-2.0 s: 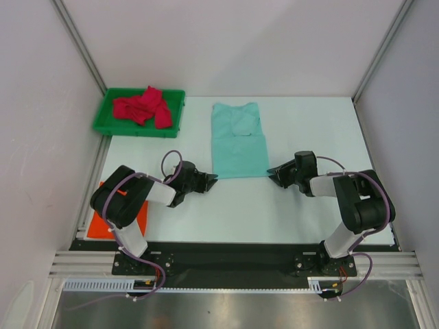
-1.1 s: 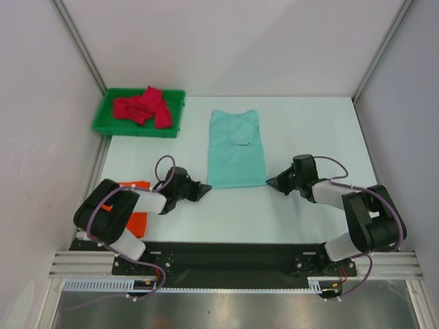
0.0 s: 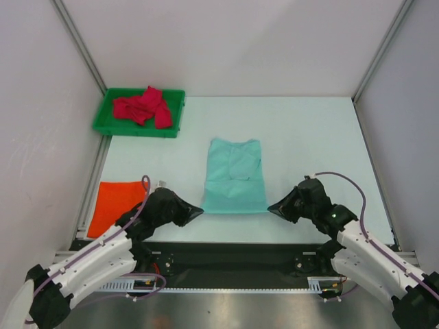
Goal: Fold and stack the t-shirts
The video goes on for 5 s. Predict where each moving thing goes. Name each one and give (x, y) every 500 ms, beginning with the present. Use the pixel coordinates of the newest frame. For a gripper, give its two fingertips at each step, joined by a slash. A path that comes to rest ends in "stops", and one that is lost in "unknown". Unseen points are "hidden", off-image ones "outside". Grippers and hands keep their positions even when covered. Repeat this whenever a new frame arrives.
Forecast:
teal t-shirt: (235, 178) (234, 167) (235, 161) (235, 158) (235, 156) (235, 153) stops
robot's left gripper: (201, 210)/(201, 210) (202, 166)/(202, 166) (208, 143)/(208, 143) (210, 134)/(210, 134) (211, 133)/(211, 133) (211, 130)/(212, 129) (199, 114)/(206, 111) (226, 143)/(229, 140) (218, 131)/(221, 128) (217, 125)/(221, 121) (212, 128)/(216, 125)
robot's right gripper: (270, 208)/(270, 208) (267, 170)/(267, 170) (264, 146)/(264, 146) (262, 138)/(262, 138) (263, 134)/(263, 134) (262, 131)/(263, 133) (272, 123)/(278, 131) (243, 140)/(244, 142) (251, 131)/(251, 133) (265, 124)/(265, 126) (265, 119)/(266, 122)

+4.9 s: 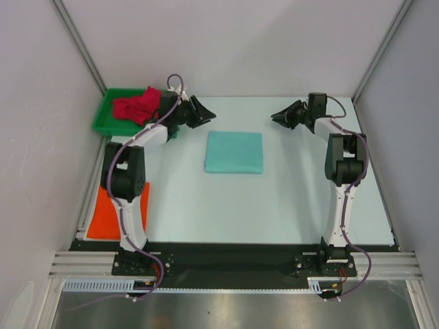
robot's left gripper: (211, 120)/(216, 116) (215, 158)/(219, 154) (214, 151)/(219, 148) (216, 167)/(220, 164) (220, 166)/(224, 163) (227, 163)/(230, 159) (218, 149)/(221, 145) (216, 160)/(219, 156) (208, 151)/(213, 147) (173, 167)/(181, 161) (165, 180)/(175, 172)
robot's right gripper: (272, 117)/(273, 120) (240, 156)/(241, 159) (251, 149)/(252, 151) (243, 167)/(244, 169) (259, 155)/(260, 157) (254, 147)/(254, 150) (260, 135)/(260, 138) (273, 134)/(276, 138) (259, 156)/(268, 157) (225, 192)/(235, 177) (219, 205)/(217, 192)

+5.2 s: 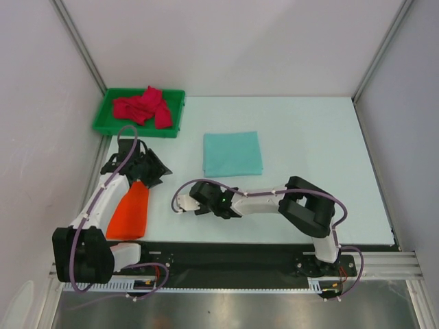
teal t-shirt: (233, 154) (233, 154) (233, 154) (233, 157) (234, 161) (234, 165) (231, 169) (214, 163) (180, 162) (149, 168) (133, 173)
robot's left gripper: (161, 180)/(170, 172) (153, 182)/(161, 172) (160, 180)/(168, 170) (172, 183)/(179, 169) (199, 184)/(206, 169) (211, 186)/(217, 170) (220, 176)/(221, 175) (206, 160)/(206, 160) (163, 156)/(163, 156) (131, 158)/(131, 158) (117, 160)/(117, 160)
robot's right gripper: (213, 198)/(211, 187) (211, 183)/(210, 175) (212, 177)/(212, 177) (221, 182)/(221, 182) (227, 184)/(227, 184) (230, 183)/(230, 183) (233, 185)/(233, 185) (245, 191)/(254, 176) (254, 194)/(264, 178) (255, 194)/(265, 178) (257, 196)/(268, 180)

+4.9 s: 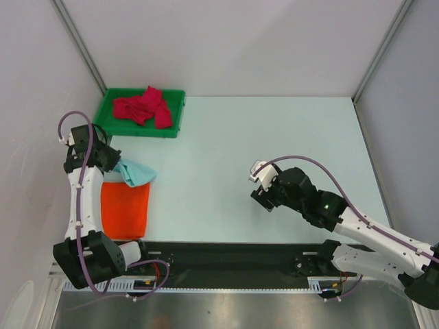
teal t-shirt: (134, 172) (131, 175) (128, 177) (127, 180) (127, 185) (128, 190) (126, 197) (121, 205) (117, 205) stops
robot's left gripper: (118, 159)/(118, 159) (117, 162)/(117, 162) (110, 163)/(110, 163) (109, 167)/(109, 167) (107, 175)/(107, 175) (107, 188)/(107, 188) (107, 208)/(110, 202) (104, 229)/(109, 205) (151, 185)/(165, 165) (194, 201)/(198, 197) (192, 197)/(180, 207)
robot's right gripper: (257, 195)/(267, 180) (259, 198)/(270, 182) (259, 199)/(269, 183) (259, 201)/(270, 185) (259, 201)/(269, 185) (260, 203)/(270, 187) (260, 204)/(270, 188) (261, 205)/(271, 189) (258, 206)/(270, 192) (260, 211)/(273, 210) (263, 202)/(269, 211)

